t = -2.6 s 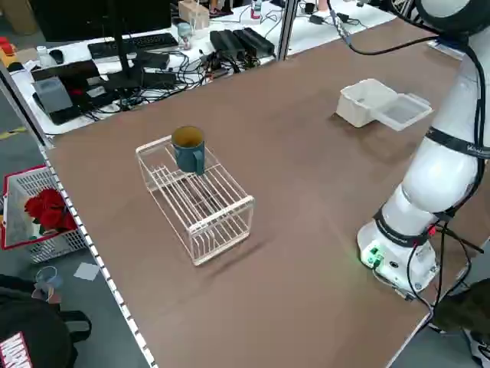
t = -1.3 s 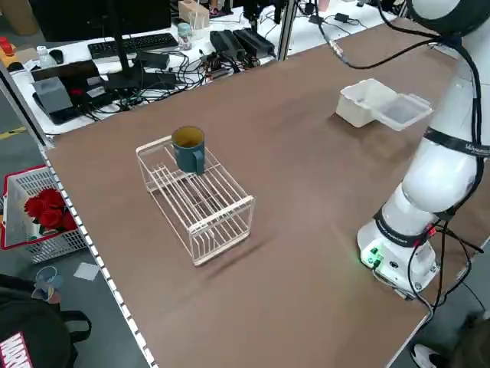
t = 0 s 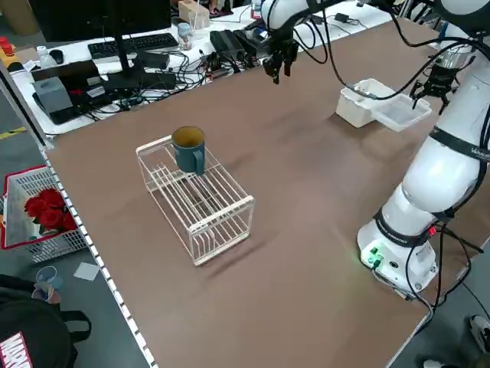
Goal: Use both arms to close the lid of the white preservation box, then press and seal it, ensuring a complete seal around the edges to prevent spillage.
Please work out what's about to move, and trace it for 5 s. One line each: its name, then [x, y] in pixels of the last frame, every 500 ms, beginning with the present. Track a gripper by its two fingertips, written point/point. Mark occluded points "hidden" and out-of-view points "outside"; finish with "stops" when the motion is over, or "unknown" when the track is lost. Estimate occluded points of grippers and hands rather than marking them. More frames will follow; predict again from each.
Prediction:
translucent white box lid: [402, 110] [402, 110] [402, 110] [402, 110] [402, 110] [403, 107] [403, 102] [403, 94] [401, 86] [397, 82] [394, 80]
left gripper: [276, 83]/[288, 75] [278, 83]/[289, 76] [279, 83]/[290, 76] [279, 83]/[290, 75] [279, 83]/[290, 74] [279, 80]/[290, 71] [279, 77]/[289, 67] [283, 74]/[290, 68] [292, 75]/[296, 71] [302, 76]/[304, 74] [303, 77]/[305, 76]
right gripper: [413, 109]/[439, 114] [412, 114]/[432, 119] [412, 117]/[427, 121] [414, 116]/[424, 119] [417, 114]/[422, 116] [418, 106]/[422, 108] [420, 97]/[424, 98] [418, 84]/[422, 84] [410, 71]/[414, 72] [400, 62]/[404, 62] [393, 59]/[397, 60]

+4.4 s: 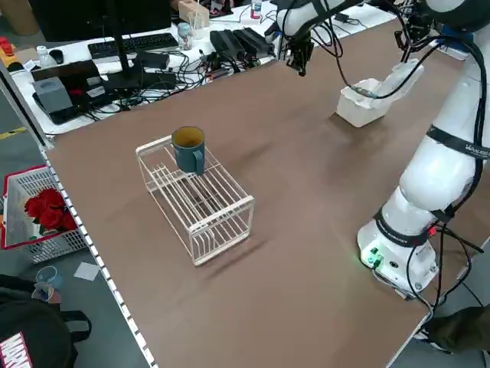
translucent white box lid: [398, 82] [394, 80] [390, 78] [382, 80] [372, 84] [371, 89] stops
left gripper: [302, 76]/[304, 74] [303, 77]/[305, 75] [304, 78]/[307, 77] [306, 79]/[308, 77] [310, 80]/[312, 78] [325, 87]/[327, 85] [331, 92]/[334, 91] [338, 98]/[341, 97] [344, 103]/[347, 101] stops
right gripper: [402, 62]/[406, 63] [394, 60]/[398, 60] [387, 57]/[390, 58] [381, 53]/[387, 55] [375, 54]/[384, 58] [367, 82]/[370, 83] stops

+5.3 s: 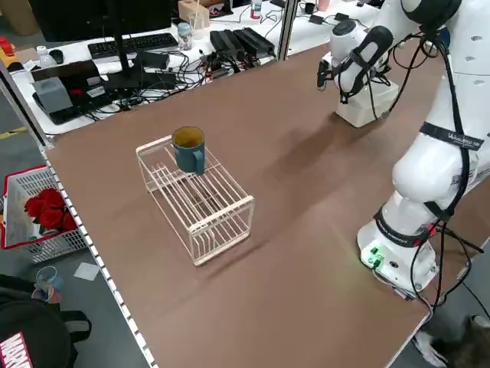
left gripper: [344, 103]/[347, 102] [345, 103]/[348, 102] [344, 103]/[347, 101] [340, 101]/[343, 100] [338, 95]/[341, 93] [341, 81]/[343, 80] [343, 67]/[345, 66] [355, 62]/[358, 61] [374, 70]/[377, 70] [376, 78]/[379, 78] [374, 80]/[377, 80]
right gripper: [364, 85]/[367, 86] [365, 85]/[368, 86] [366, 85]/[369, 85] [365, 83]/[369, 84] [369, 83]/[372, 83] [378, 82]/[381, 82] [388, 82]/[390, 82] [394, 82]/[397, 82] stops

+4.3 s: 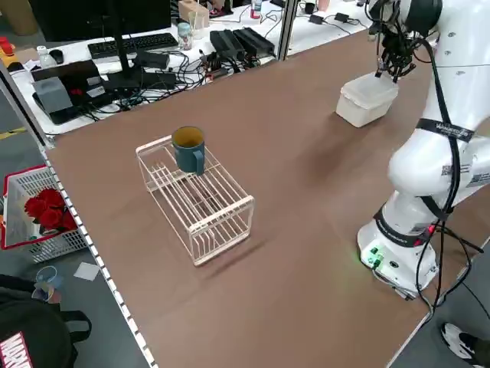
right gripper: [394, 83]/[396, 83] [392, 82]/[395, 82] [391, 82]/[394, 82] [391, 82]/[394, 82] [391, 82]/[394, 82] [390, 82]/[393, 82] [390, 83]/[393, 83] [389, 83]/[392, 83] [388, 82]/[391, 83] [387, 77]/[390, 77] [384, 65]/[387, 66]

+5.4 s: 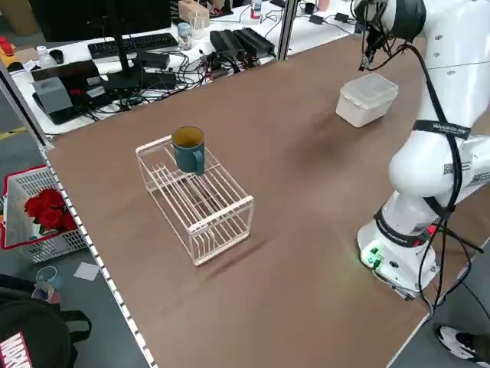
left gripper: [360, 71]/[363, 71] [357, 77]/[360, 77] [354, 83]/[358, 84] [354, 84]/[357, 85] [354, 86]/[357, 87] [354, 87]/[357, 88] [354, 87]/[357, 88] [354, 87]/[357, 88] [349, 80]/[352, 81] [336, 63]/[339, 64] [323, 46]/[326, 46]

